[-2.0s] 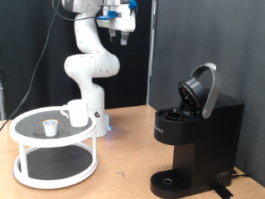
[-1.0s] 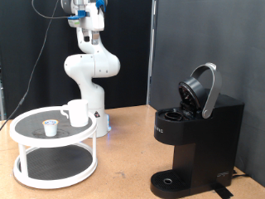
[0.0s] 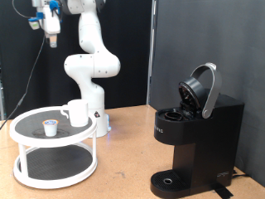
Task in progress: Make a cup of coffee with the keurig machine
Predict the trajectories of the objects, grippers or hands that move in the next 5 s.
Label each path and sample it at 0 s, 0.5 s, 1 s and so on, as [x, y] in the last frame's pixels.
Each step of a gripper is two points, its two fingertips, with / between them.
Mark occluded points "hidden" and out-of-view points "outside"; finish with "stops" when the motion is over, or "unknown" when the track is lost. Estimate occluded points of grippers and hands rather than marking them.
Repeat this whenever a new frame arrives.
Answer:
white coffee pod with orange rim: [51, 128] [51, 128] [51, 128] [51, 128] [51, 128] [51, 128] [51, 128] [51, 128] [50, 127] [50, 126] [50, 113]
gripper: [50, 44]/[53, 47] [48, 46]/[51, 49] [43, 67]/[46, 71] [42, 88]/[45, 94] [43, 101]/[46, 107] [45, 111]/[47, 118] [47, 116]/[49, 124] [48, 119]/[50, 127] [49, 121]/[51, 128] [49, 122]/[50, 126] [47, 107]/[48, 111]

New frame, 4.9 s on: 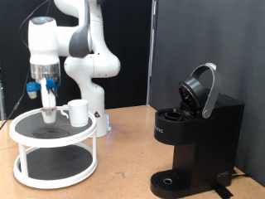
white coffee pod with orange rim: [49, 115] [52, 107] [77, 92] [96, 80] [111, 73] [123, 73] [142, 72] [157, 72] [159, 79] [165, 94] [168, 104]
gripper: [48, 110]/[49, 114] [50, 103]/[51, 106] [74, 90]/[74, 91] [87, 81]/[87, 83] [110, 71]/[113, 72] [116, 71]/[118, 72] [138, 70]/[142, 70] [153, 69]/[157, 70] [154, 77]/[159, 78] [160, 91]/[165, 92] [163, 102]/[168, 103]

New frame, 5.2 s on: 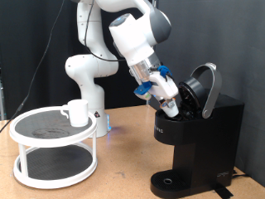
white coffee pod with orange rim: [170, 108] [172, 110] [173, 111] [173, 111] [173, 112] [174, 115] stops
gripper: [165, 104]/[170, 106] [168, 108]/[173, 110] [167, 108]/[177, 112] [167, 95]/[178, 98] [164, 97]/[175, 101] [165, 100]/[177, 105] [166, 102]/[178, 107] [165, 97]/[175, 99] [162, 79]/[169, 83] [162, 58]/[168, 57] [162, 52]/[169, 51]

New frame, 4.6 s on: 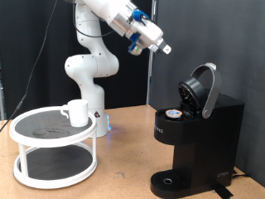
black Keurig lid with silver handle: [200, 91] [200, 91] [200, 91] [200, 91] [200, 91] [200, 91] [200, 91] [198, 91] [193, 94] [187, 99] [183, 105]
gripper: [162, 54]/[168, 53] [164, 50]/[172, 50] [183, 40]/[195, 41] [200, 41]/[214, 42] [214, 49]/[229, 51] [219, 55]/[226, 56] [216, 64]/[217, 64] [212, 65]/[212, 65] [198, 65]/[198, 65] [178, 74]/[178, 74] [161, 91]/[161, 91]

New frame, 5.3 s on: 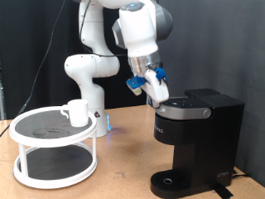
gripper: [155, 104]/[155, 104] [153, 110]/[153, 110] [152, 110]/[152, 110] [146, 103]/[146, 103] [144, 100]/[144, 100] [137, 92]/[137, 92] [133, 93]/[133, 93] [122, 91]/[122, 91] [113, 85]/[113, 85] [106, 83]/[106, 83] [85, 78]/[85, 78]

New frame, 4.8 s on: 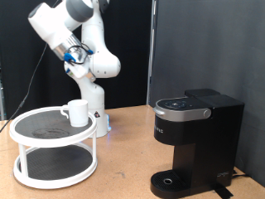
white mug: [77, 113] [77, 113] [77, 113] [77, 113] [77, 113] [77, 113] [77, 113] [77, 113] [77, 113] [78, 107] [79, 102]
gripper: [94, 80]/[94, 80] [74, 75]/[74, 75] [64, 71]/[64, 71] [61, 75]/[60, 76] [65, 86]/[60, 90] [68, 97]/[63, 102] [67, 102]/[62, 107] [66, 105]/[62, 110] [65, 107]/[62, 110] [63, 108]/[63, 108] [65, 99]/[65, 99]

